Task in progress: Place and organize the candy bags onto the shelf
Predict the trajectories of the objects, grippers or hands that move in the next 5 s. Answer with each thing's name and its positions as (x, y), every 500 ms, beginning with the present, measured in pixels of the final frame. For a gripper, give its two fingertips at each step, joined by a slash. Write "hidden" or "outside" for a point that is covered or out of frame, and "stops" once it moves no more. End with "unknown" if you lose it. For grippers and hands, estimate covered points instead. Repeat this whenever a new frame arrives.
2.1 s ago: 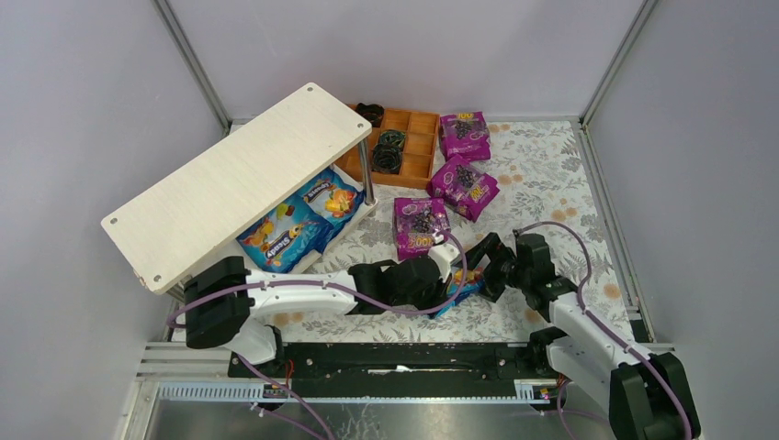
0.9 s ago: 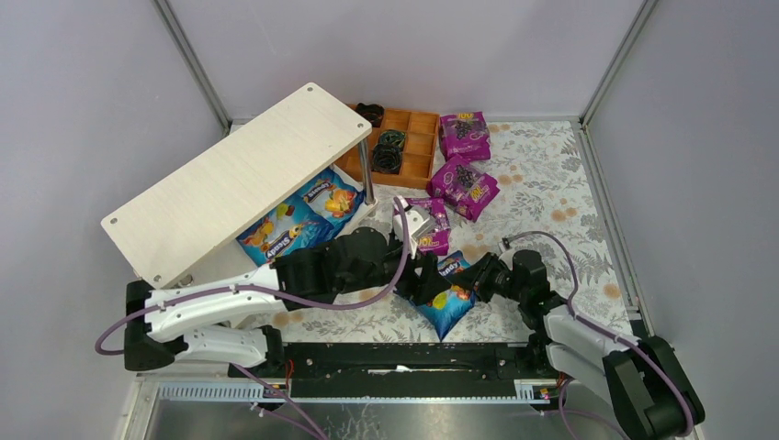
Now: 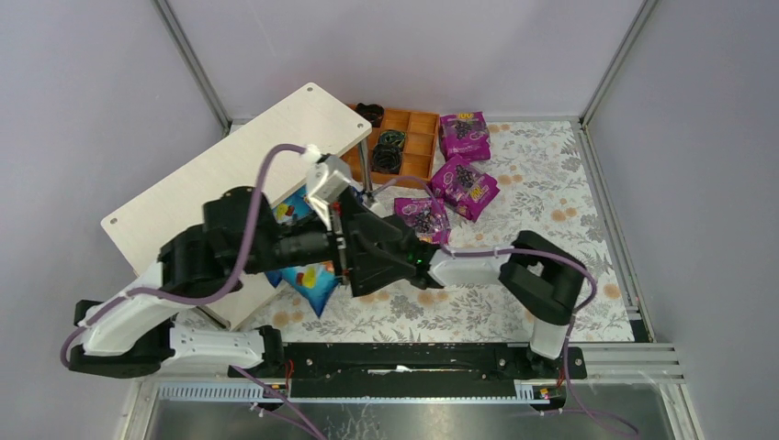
blue candy bag: (312, 272) (268, 260) (234, 272) stops
purple candy bag: (464, 187) (464, 187) (464, 187) (464, 187) (464, 187) (464, 187) (464, 187) (464, 187) (465, 190) (467, 201) (471, 202)
robot's left gripper: (403, 234)/(416, 267) (392, 245)/(398, 280) (398, 246)/(404, 281) (402, 247)/(406, 283) (405, 242)/(410, 282) (410, 208)/(439, 242) (425, 177)/(461, 197) (439, 154)/(474, 172) (421, 171)/(451, 185) (437, 188)/(465, 202) (447, 186)/(472, 202)
robot's right gripper: (313, 245)/(316, 246) (252, 227)/(256, 227) (229, 253)/(233, 253) (219, 257)/(233, 258) (243, 265)/(272, 261) (379, 254)/(409, 250) (459, 229)/(489, 237) (488, 170)/(507, 188) (478, 171)/(488, 179) (482, 193)/(482, 194) (501, 190)/(501, 190)

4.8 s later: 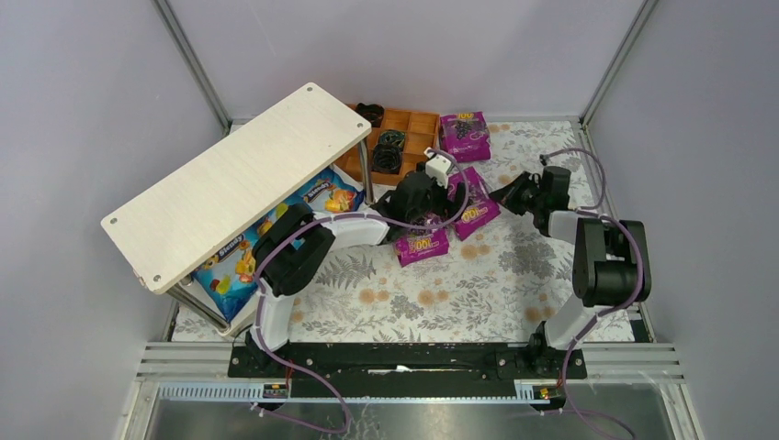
purple candy bag: (470, 203) (473, 198) (475, 195) (475, 193) (474, 190) (477, 181) (482, 179) (485, 184) (487, 193) (488, 197) (492, 185)
robot's left gripper: (442, 187)/(469, 202) (473, 209)/(492, 230) (470, 211)/(484, 225) (478, 217)/(478, 217) (479, 219)/(482, 222) (447, 193)/(467, 206) (463, 202)/(469, 205) (479, 206)/(479, 206) (486, 219)/(486, 219) (478, 211)/(489, 221) (401, 167)/(420, 187)
robot's right gripper: (491, 195)/(491, 195) (500, 192)/(501, 193) (502, 183)/(514, 201) (505, 194)/(512, 216) (486, 199)/(487, 214) (488, 192)/(488, 192) (492, 193)/(493, 195) (491, 188)/(492, 211) (491, 188)/(489, 206) (491, 190)/(489, 201) (499, 178)/(498, 188)

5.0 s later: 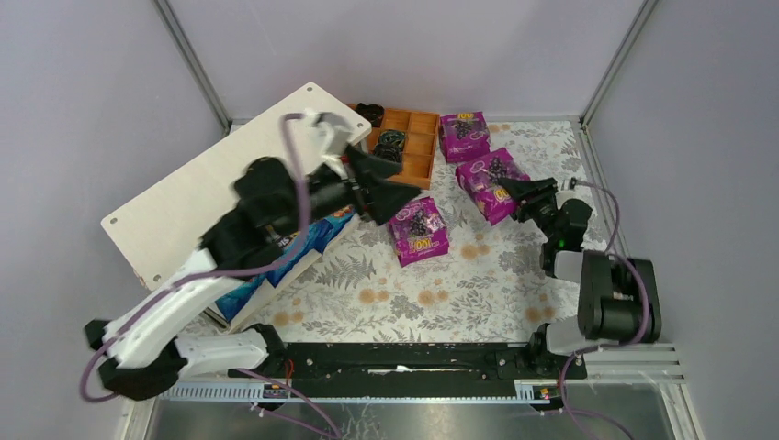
purple candy bag: (492, 185) (409, 148) (326, 111) (307, 103) (296, 105) (292, 112) (299, 112) (303, 114) (310, 116) stops
robot's left gripper: (404, 167)/(422, 187) (323, 163)/(346, 186) (297, 162)/(321, 188) (286, 165)/(311, 192) (285, 164)/(311, 191) (295, 165)/(323, 191) (304, 161)/(332, 187) (307, 161)/(335, 187) stops
robot's right gripper: (499, 178)/(498, 189) (438, 119)/(441, 127) (329, 104)/(339, 112) (310, 99)/(322, 107) (302, 101)/(315, 110) (298, 109)/(310, 117) (300, 107)/(327, 120) (307, 119)/(342, 124) (335, 105)/(373, 104) (324, 100)/(351, 97) (322, 97)/(338, 93)

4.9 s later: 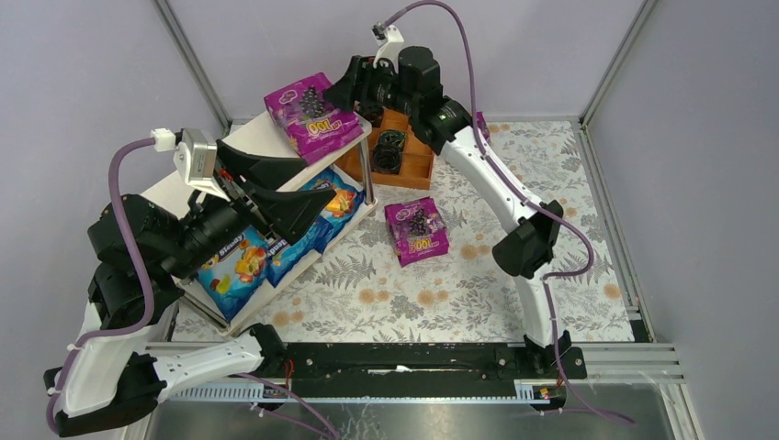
purple candy bag: (417, 231) (417, 231) (417, 231) (417, 231) (417, 231) (417, 231) (430, 236) (442, 237) (438, 235) (441, 233) (447, 236)
robot's left gripper: (313, 160)/(340, 187) (321, 161)/(349, 188) (359, 176)/(388, 201) (405, 221)/(428, 238) (404, 228)/(426, 247) (382, 218)/(406, 245) (412, 235)/(432, 261) (436, 263)/(461, 288) (426, 257)/(440, 272) (429, 258)/(429, 259) (440, 251)/(440, 251)
robot's right gripper: (323, 96)/(340, 92) (317, 92)/(336, 89) (421, 137)/(452, 137) (438, 239)/(466, 240) (434, 239)/(451, 243) (437, 242)/(438, 242) (450, 246)/(450, 246) (461, 247)/(461, 247) (450, 243)/(450, 243) (449, 238)/(449, 238) (446, 229)/(462, 245)

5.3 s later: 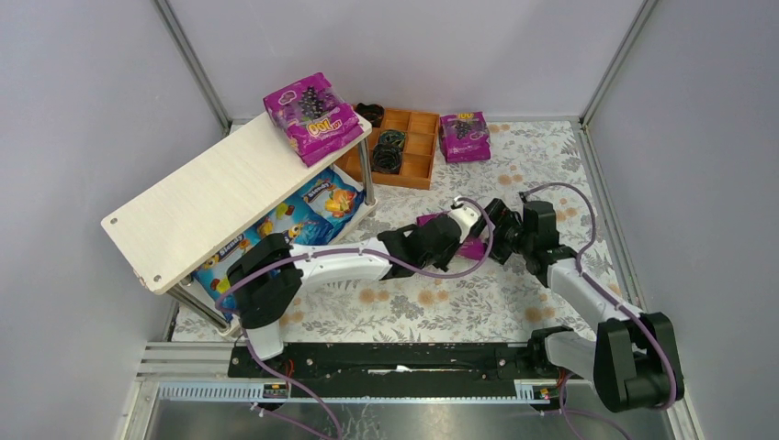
purple candy bag: (450, 237) (452, 237) (453, 238) (451, 237) (448, 237) (443, 235) (344, 202) (246, 169) (224, 159) (231, 159) (238, 163)
robot's left gripper: (450, 250)/(450, 250) (452, 250)/(452, 250) (458, 244)/(458, 244) (465, 251)/(465, 251) (454, 228)/(476, 249) (400, 178)/(426, 210) (306, 138)/(320, 189) (210, 152)/(202, 212) (237, 169)/(235, 223) (249, 174)/(247, 227) (254, 170)/(252, 224)
robot's right gripper: (457, 228)/(475, 246) (463, 229)/(478, 251) (456, 235)/(469, 257) (452, 234)/(460, 254) (455, 240)/(460, 250) (445, 225)/(448, 234) (347, 180)/(352, 185) (216, 150)/(230, 153) (218, 155)/(235, 157) (214, 157)/(245, 166) (226, 180)/(259, 189)

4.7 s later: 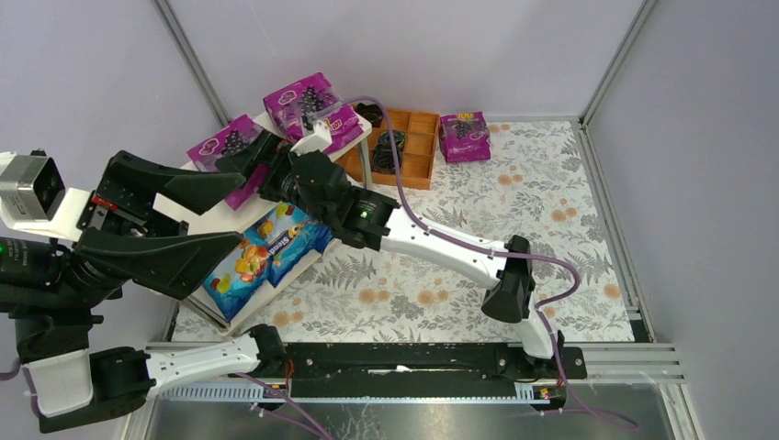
purple candy bag: (465, 136) (465, 136) (465, 136) (465, 136) (465, 136) (465, 136) (465, 136) (465, 136) (466, 135) (468, 165) (463, 196)
robot's left gripper: (250, 174)/(248, 227) (264, 168)/(265, 220) (284, 165)/(287, 216) (287, 166)/(291, 218) (304, 165)/(312, 215) (376, 196)/(396, 232) (412, 234)/(441, 254) (443, 239)/(472, 263) (441, 246)/(470, 269) (429, 251)/(458, 270) (415, 262)/(442, 280)
robot's right gripper: (218, 163)/(252, 173) (234, 188)/(267, 195) (264, 214)/(291, 216) (279, 197)/(298, 200) (285, 175)/(311, 181) (407, 208)/(439, 207) (477, 166)/(503, 181) (471, 142)/(488, 159) (479, 146)/(488, 156) (478, 174)/(481, 179) (434, 236)/(444, 246)

